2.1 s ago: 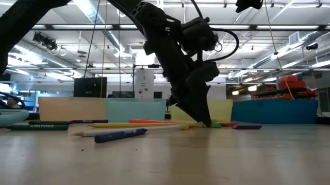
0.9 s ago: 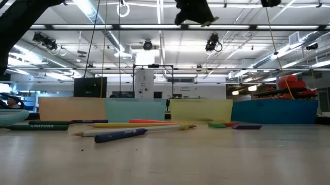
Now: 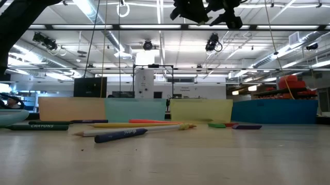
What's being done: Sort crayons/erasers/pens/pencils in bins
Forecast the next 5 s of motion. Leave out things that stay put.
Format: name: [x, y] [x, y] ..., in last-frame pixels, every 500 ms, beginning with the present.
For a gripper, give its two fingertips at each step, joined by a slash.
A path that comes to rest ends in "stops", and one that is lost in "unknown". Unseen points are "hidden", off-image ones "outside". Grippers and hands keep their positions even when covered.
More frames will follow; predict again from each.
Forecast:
yellow eraser: [205, 21] [206, 19] [206, 19] [205, 20] [210, 30] [224, 49] [238, 69] hidden hidden hidden hidden
robot's left gripper: [204, 21]/[207, 18] [206, 19]/[209, 16] [205, 19]/[209, 16] [205, 19]/[209, 17] [184, 21]/[190, 20] [173, 5]/[179, 1] [169, 7]/[175, 4] [166, 6]/[173, 1] outside [143, 1]/outside outside
robot's right gripper: [204, 14]/[210, 25] [205, 12]/[210, 24] [208, 13]/[213, 24] [208, 17]/[210, 22] [218, 32]/[218, 33] [248, 65]/[248, 66] [243, 79]/[246, 79] [230, 58]/[234, 61] [222, 32]/[223, 38] [183, 29]/[185, 35] [175, 56]/[177, 62]

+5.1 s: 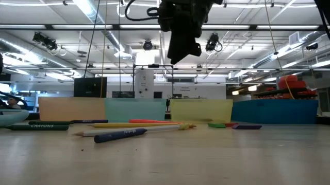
red pen: [156, 122] [156, 122] [156, 122] [156, 122] [156, 122] [155, 122] [146, 121] [137, 122] [132, 122] stops
robot's left gripper: outside [87, 15]/[85, 8] [82, 19]/[82, 12] [76, 13]/[77, 6] [71, 8]/[72, 1] [70, 7]/outside [70, 7]/outside [70, 7]/[71, 0] [73, 8]/[75, 2] [73, 8]/[75, 2] [84, 1]/outside
robot's right gripper: [170, 57]/[173, 63] [149, 42]/[153, 48] [149, 92]/[154, 94] [140, 113]/[144, 113] [138, 120]/[142, 119] [138, 124]/[142, 124] [133, 117]/[134, 117] [121, 73]/[122, 74] [151, 109]/[152, 112] [148, 114]/[149, 115] [134, 110]/[136, 111]

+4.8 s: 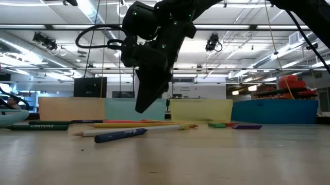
red pen: [132, 122] [134, 123] [136, 108] [139, 93] [152, 80] [176, 82] [198, 101] [202, 111] [203, 115] [205, 119] [205, 121]
robot's left gripper: [77, 6]/outside [86, 0]/outside outside stops
robot's right gripper: [138, 111]/[140, 112] [145, 128]/[146, 129] [146, 128]/[147, 128] [150, 114]/[150, 114] [151, 77]/[152, 77] [180, 81]/[180, 81] [201, 102]/[202, 103] [196, 91]/[200, 93] [170, 58]/[172, 62] [171, 83]/[171, 87] [202, 111]/[200, 111]

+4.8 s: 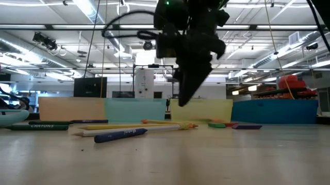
green eraser: [217, 125] [217, 125] [217, 125] [218, 125] [217, 125] [220, 124] [235, 115] [251, 106] [263, 99] hidden hidden
robot's right gripper: [183, 103]/[181, 105] [203, 111]/[208, 113] [209, 115]/[220, 117] [212, 128]/[226, 129] [211, 129]/[223, 129] [212, 129]/[219, 129] [222, 93]/[227, 94] [255, 90]/[259, 89] [260, 98]/[268, 97] [238, 85]/[247, 87] [220, 74]/[229, 79]

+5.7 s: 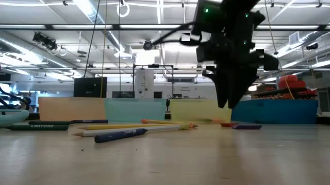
red eraser: [229, 125] [225, 122] [224, 122] [216, 86] [219, 68] [237, 76] [251, 89] [262, 101] hidden hidden hidden
robot's right gripper: [231, 108]/[222, 108] [232, 127]/[222, 125] [231, 127]/[223, 125] [214, 98]/[213, 98] [227, 72]/[228, 72] [237, 79]/[239, 79] [258, 94]/[259, 94] [262, 101]/[265, 101] [255, 99]/[265, 99] [250, 63]/[253, 70] [258, 74]/[254, 80]

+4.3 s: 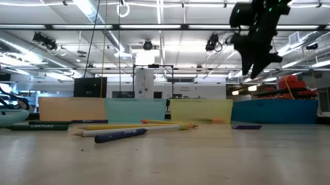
purple eraser: [247, 127] [247, 127] [247, 127] [247, 127] [247, 127] [247, 125] [249, 111] [255, 84] [263, 90] hidden hidden
robot's left gripper: outside outside outside outside outside outside outside outside outside outside [76, 11]/[79, 5]
robot's right gripper: [245, 77]/[253, 81] [259, 56]/[255, 65] [247, 103]/[243, 105] [249, 118]/[242, 117] [258, 131]/[251, 129] [248, 129]/[245, 129] [242, 103]/[241, 105] [255, 81]/[259, 81] [263, 88]/[268, 88] [259, 89]/[270, 89] [251, 86]/[263, 89]

